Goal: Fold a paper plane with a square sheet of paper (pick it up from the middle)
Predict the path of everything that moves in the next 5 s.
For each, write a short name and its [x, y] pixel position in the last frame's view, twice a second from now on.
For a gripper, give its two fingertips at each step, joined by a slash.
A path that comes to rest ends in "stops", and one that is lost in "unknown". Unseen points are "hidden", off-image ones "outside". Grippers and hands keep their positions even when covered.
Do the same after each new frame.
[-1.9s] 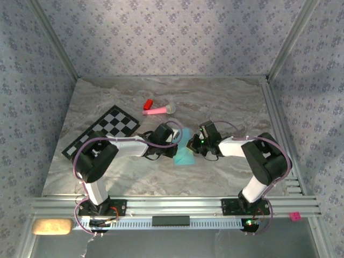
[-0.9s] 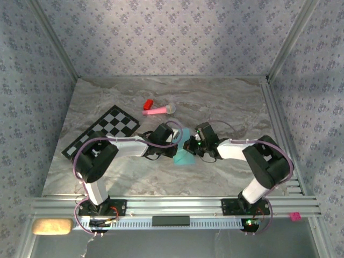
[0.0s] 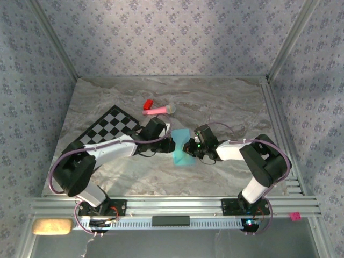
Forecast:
robot's left gripper: [173, 148]/[174, 148] [183, 156]/[183, 156] [182, 159]/[182, 159] [180, 162]/[181, 162] [179, 164]/[180, 164] [177, 167]/[179, 167] [175, 170]/[176, 170] [176, 160]/[177, 160] [179, 162]/[179, 162] [178, 166]/[179, 166] [178, 165]/[178, 166]

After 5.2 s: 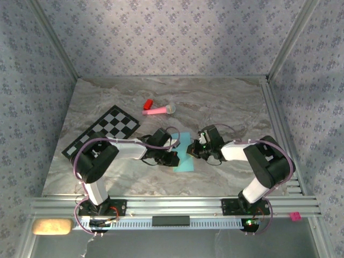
robot's left gripper: [178, 165]/[178, 165] [178, 165]/[178, 165] [178, 165]/[178, 165] [178, 160]/[178, 160] [182, 160]/[182, 160] [178, 165]/[179, 165] [171, 171]/[173, 171] [171, 167]/[173, 167] [175, 165]/[176, 165] stops
robot's right gripper: [187, 152]/[187, 152] [193, 145]/[193, 145] [186, 153]/[186, 153] [186, 153]/[186, 153] [185, 152]/[185, 152] [183, 152]/[184, 152] [183, 152]/[184, 152] [184, 152]/[184, 152] [185, 152]/[185, 152] [180, 158]/[180, 158] [188, 150]/[188, 150]

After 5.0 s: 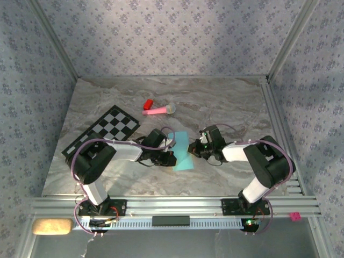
robot's left gripper: [176, 165]/[176, 165] [175, 165]/[175, 165] [177, 146]/[179, 147] [174, 153]/[175, 153] stops
robot's right gripper: [188, 150]/[188, 150] [192, 146]/[193, 146] [193, 155]/[197, 157] [191, 160]/[197, 162] [187, 161]/[194, 163] [186, 162]/[192, 165] [185, 163]/[192, 166] [181, 158]/[188, 162] [181, 150]/[188, 154] stops

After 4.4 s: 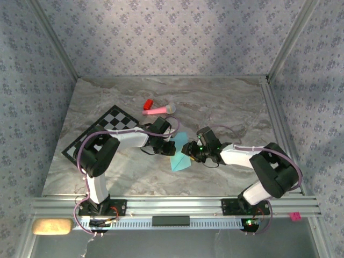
light blue folded paper: [180, 151] [180, 150] [180, 150] [181, 149] [185, 147] [190, 145] [180, 150] stops
robot's left gripper: [173, 154]/[174, 154] [173, 154]/[174, 154] [172, 153]/[175, 154] [162, 139]/[169, 141] [132, 135]/[149, 134] [117, 138]/[134, 132] [121, 142]/[137, 136] [141, 144]/[151, 140] [159, 150]/[167, 148] [162, 152]/[169, 150] [165, 153]/[171, 150]
robot's right gripper: [182, 151]/[188, 155] [184, 151]/[187, 153] [185, 151]/[186, 151] [191, 144]/[191, 144] [210, 138]/[211, 137] [185, 144]/[186, 144] [168, 150]/[176, 148] [191, 150]/[195, 152] [188, 151]/[189, 152] [185, 152]/[186, 152] [186, 153]/[187, 154]

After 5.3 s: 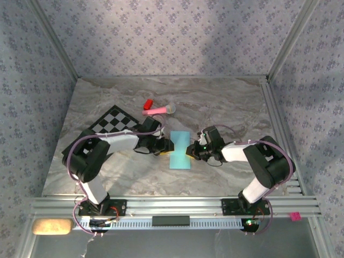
light blue folded paper: [180, 150] [180, 150] [180, 150] [179, 150] [176, 149] [173, 148] [173, 148] stops
robot's left gripper: [168, 152]/[174, 150] [169, 154]/[174, 152] [170, 154]/[174, 153] [171, 154]/[173, 153] [171, 152]/[171, 152] [165, 150]/[165, 150] [165, 151]/[165, 151] [165, 151]/[165, 151] [165, 151]/[165, 151] [165, 151]/[165, 151] [155, 148]/[162, 144]
robot's right gripper: [186, 153]/[187, 154] [186, 153]/[187, 154] [186, 153]/[187, 154] [186, 153]/[187, 154] [184, 152]/[187, 154] [177, 153]/[186, 151] [164, 170]/[171, 160] [166, 165]/[170, 158] [168, 162]/[170, 159] [169, 160]/[169, 160] [170, 160]/[170, 160]

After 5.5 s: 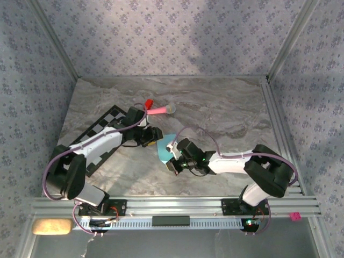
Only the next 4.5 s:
robot's left gripper: [155, 142]/[162, 138] [161, 144]/[164, 143] [164, 149]/[166, 148] stops
robot's right gripper: [167, 164]/[167, 164] [166, 165]/[166, 165] [165, 164]/[166, 164] [167, 161]/[167, 161] [169, 161]/[169, 161] [170, 160]/[170, 160] [170, 159]/[171, 159] stops

